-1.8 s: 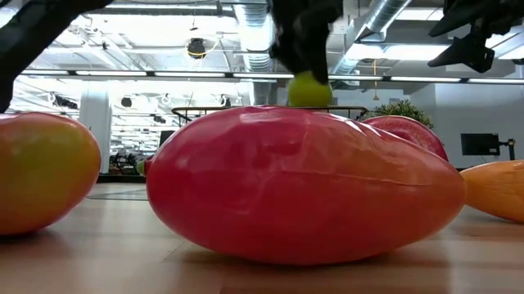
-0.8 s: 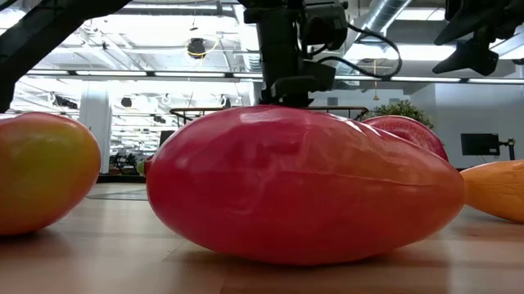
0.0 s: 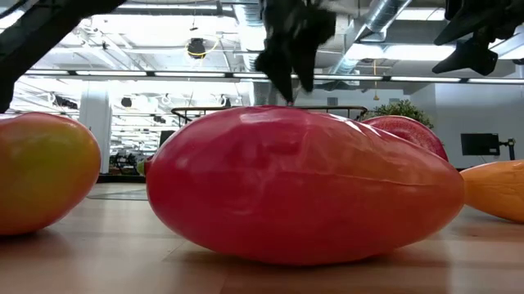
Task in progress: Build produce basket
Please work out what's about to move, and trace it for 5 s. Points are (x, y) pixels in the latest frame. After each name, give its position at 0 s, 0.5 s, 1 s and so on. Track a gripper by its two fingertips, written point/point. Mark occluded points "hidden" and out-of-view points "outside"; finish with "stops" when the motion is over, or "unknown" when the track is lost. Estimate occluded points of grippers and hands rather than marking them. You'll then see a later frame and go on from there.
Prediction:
red apple: (395, 168) (395, 168) (395, 168) (395, 168) (395, 168) (429, 170) (458, 171) (461, 171) (462, 171) (459, 171) (452, 170)
orange tapered vegetable: (509, 191) (509, 191) (509, 191) (509, 191) (509, 191) (512, 191) (515, 190) (516, 190) stops
robot's left gripper: (292, 102)/(310, 92) (315, 70)/(344, 45) (307, 63)/(357, 39) (335, 119)/(417, 88) (330, 125)/(422, 90) (360, 156)/(455, 121) (367, 156)/(456, 122) (371, 156)/(460, 120) (374, 155)/(464, 118) (383, 152)/(476, 111) (376, 153)/(475, 113)
robot's right gripper: (435, 44)/(435, 71) (435, 44)/(435, 71) (433, 43)/(436, 72) (434, 45)/(438, 74) (442, 55)/(444, 81) (444, 57)/(445, 82) (453, 59)/(455, 88) (478, 100)/(479, 124) (498, 108)/(497, 110) (515, 153)/(514, 153) (493, 151)/(493, 151)

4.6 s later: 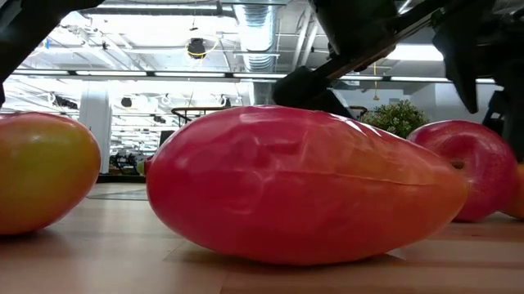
red apple: (458, 171) (450, 170) (444, 170) (447, 171) (443, 169) (436, 167) (434, 167) (430, 167) (445, 134) (387, 59) (308, 64)
robot's left gripper: (380, 154)/(473, 113) (376, 154)/(475, 112) (377, 143)/(479, 97) (378, 136)/(477, 90) (380, 136)/(481, 90) (370, 159)/(472, 121) (375, 177)/(478, 142) (375, 176)/(463, 147) (395, 143)/(484, 105) (355, 52)/(419, 11) (272, 65)/(305, 58)
robot's right gripper: (506, 156)/(506, 156) (486, 150)/(486, 150) (477, 121)/(477, 121) (495, 105)/(495, 105) (483, 144)/(483, 144) (485, 157)/(485, 157) (473, 152)/(472, 152) (480, 117)/(480, 118) (485, 74)/(484, 76) (488, 70)/(487, 72) (485, 75)/(485, 77)

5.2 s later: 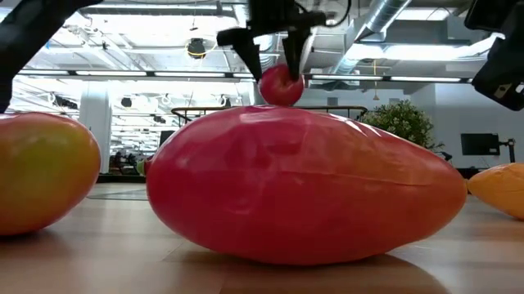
robot's left gripper: (263, 84)/(292, 82) (257, 123)/(285, 122) (263, 139)/(292, 139) (264, 143)/(300, 141) (267, 117)/(301, 112) (268, 35)/(311, 4) (269, 55)/(334, 20) (295, 92)/(354, 66) (288, 108)/(353, 80) (296, 109)/(360, 81) (291, 119)/(360, 86)
robot's right gripper: (478, 82)/(478, 83) (460, 91)/(459, 92) (457, 92)/(457, 93) (458, 92)/(457, 93) (459, 91)/(458, 92) (439, 124)/(439, 125) (419, 175)/(419, 175) (401, 180)/(401, 180) (405, 159)/(404, 160) (418, 134)/(418, 134) (389, 167)/(389, 167)

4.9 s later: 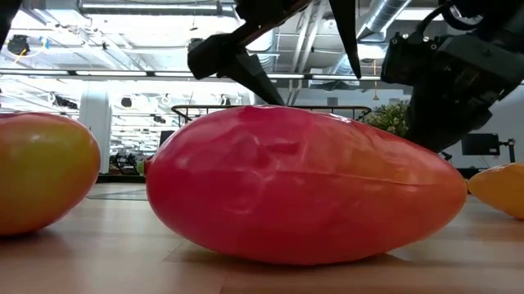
dark purple-red fruit: hidden hidden hidden hidden (361, 69) (351, 87) (340, 105) (330, 123) (332, 130) stops
robot's left gripper: (290, 112)/(357, 78) (297, 153)/(367, 131) (302, 170)/(369, 154) (300, 170)/(356, 156) (332, 80)/(386, 46) (301, 69)/(337, 55) (307, 111)/(346, 102) (307, 128)/(353, 118) (306, 128)/(356, 117) (287, 77)/(336, 56) (265, 22)/outside
robot's right gripper: (393, 167)/(393, 167) (385, 172)/(385, 172) (389, 174)/(389, 174) (428, 124)/(427, 125) (435, 82)/(435, 83) (432, 82)/(432, 83) (435, 85)/(435, 86) (435, 83)/(434, 84) (435, 84)/(435, 84) (439, 84)/(439, 84) (442, 84)/(442, 84)

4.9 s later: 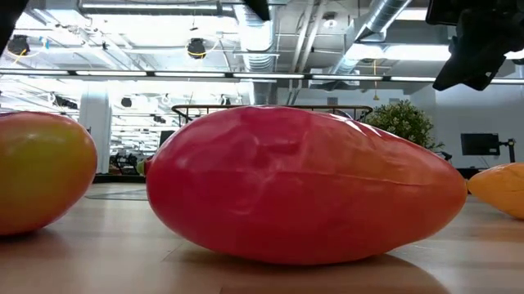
green lime: hidden hidden hidden hidden hidden hidden hidden hidden (232, 97) (270, 68) (303, 95)
robot's left gripper: (269, 20)/outside (260, 103)/(321, 78) (255, 110)/(311, 97) (247, 117)/(301, 112) (242, 124)/(290, 125) (240, 138)/(297, 133) (223, 185)/(276, 181) (213, 200)/(250, 202) (228, 126)/(262, 107) (261, 86)/(292, 72) (294, 117)/(324, 102)
robot's right gripper: (441, 84)/(440, 85) (443, 84)/(443, 84) (443, 84)/(443, 85) (441, 85)/(441, 85) (429, 88)/(429, 89) (428, 88)/(428, 88) (421, 90)/(421, 90) stops

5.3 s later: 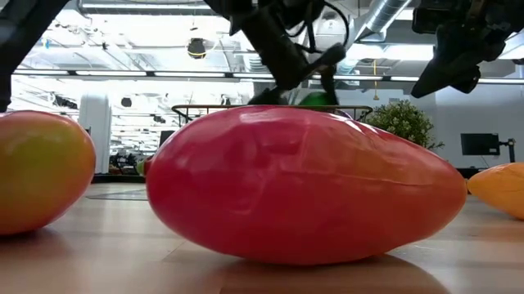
yellow-red mango: (23, 172) (23, 172) (23, 172) (23, 172) (23, 172) (23, 172) (23, 172) (23, 172) (22, 172) (17, 171) (12, 170)
robot's left gripper: (305, 128)/(335, 113) (309, 134)/(339, 118) (309, 139)/(345, 118) (304, 108)/(341, 88) (274, 42)/outside outside outside outside outside outside outside
robot's right gripper: (417, 92)/(417, 92) (419, 94)/(419, 94) (419, 94)/(419, 95) (419, 94)/(419, 95) (420, 94)/(420, 95) (421, 94)/(421, 95) (423, 95)/(423, 95) (421, 95)/(421, 96) (406, 101)/(406, 101) (397, 104)/(397, 104) (397, 104)/(397, 104)

